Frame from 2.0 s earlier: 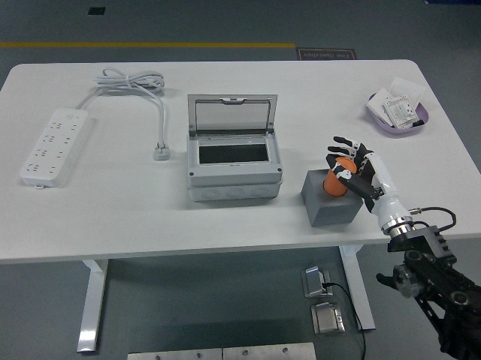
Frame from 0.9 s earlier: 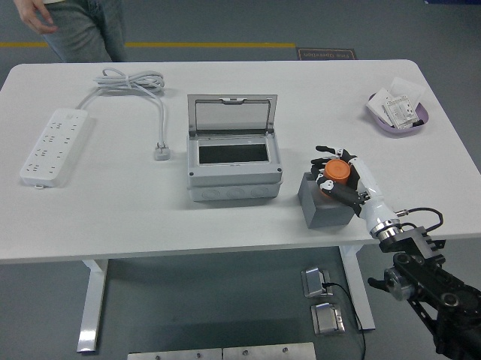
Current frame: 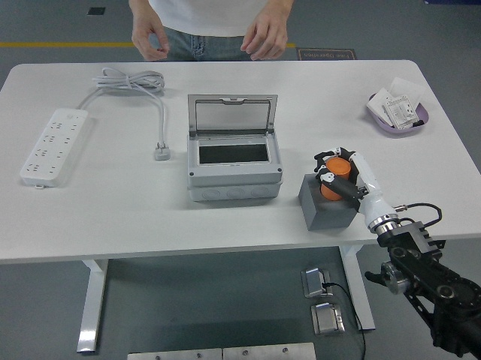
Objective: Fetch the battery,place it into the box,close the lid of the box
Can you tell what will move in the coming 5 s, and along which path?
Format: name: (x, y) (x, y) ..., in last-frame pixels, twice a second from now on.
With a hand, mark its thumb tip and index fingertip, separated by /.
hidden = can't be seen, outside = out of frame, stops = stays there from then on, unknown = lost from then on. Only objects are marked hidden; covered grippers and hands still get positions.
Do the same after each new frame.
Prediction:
orange cylindrical battery: (335, 178) (333, 156) (289, 143) (264, 143) (253, 141) (249, 144) (247, 156) stops
five-fingered robot hand: (320, 162)/(315, 157) (315, 141)/(310, 132) (264, 138)/(259, 129) (237, 144)/(232, 135) (225, 143)/(221, 136) (217, 142)/(214, 132) (204, 148)/(214, 132) (218, 139)/(229, 125) (223, 89)/(233, 76) (231, 63)/(240, 52) (236, 64)/(245, 53)
human hand on the left: (166, 49)/(165, 56) (190, 110)/(189, 121) (198, 122)/(190, 115) stops
human hand on the right: (243, 49)/(247, 52) (200, 101)/(197, 112) (199, 102)/(198, 113) (199, 103)/(196, 114) (199, 103)/(195, 115) (200, 103)/(195, 115) (214, 104)/(210, 114) (262, 109)/(276, 113) (261, 121)/(274, 122) stops

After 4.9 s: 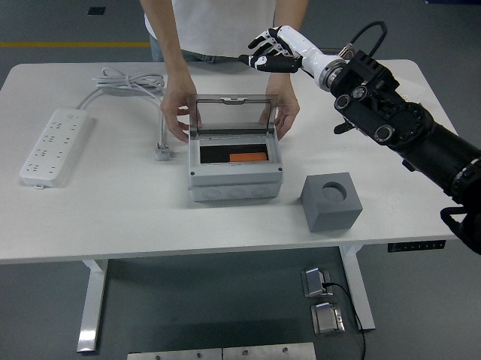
transparent box lid: (233, 114) (233, 114) (232, 117) (233, 126) (231, 154) stops
five-fingered robot hand: (240, 58)/(250, 47) (220, 90)/(228, 77) (218, 109)/(225, 95) (216, 127)/(222, 111) (215, 153)/(222, 136) (247, 142)/(252, 124) (292, 101)/(297, 84) (372, 103)/(370, 89) (401, 131)/(399, 108) (395, 132)/(392, 109) (390, 133)/(386, 110)
human hand on the left: (200, 125)/(190, 112) (200, 125)/(190, 112) (200, 125)/(190, 112) (199, 125)/(190, 112) (198, 126)/(189, 112) (151, 27)/(153, 40) outside outside outside outside outside
human hand on the right: (260, 124)/(274, 124) (260, 124)/(274, 124) (260, 123)/(274, 124) (262, 121)/(274, 126) (265, 118)/(279, 122) (247, 79)/(256, 93) outside outside outside outside outside

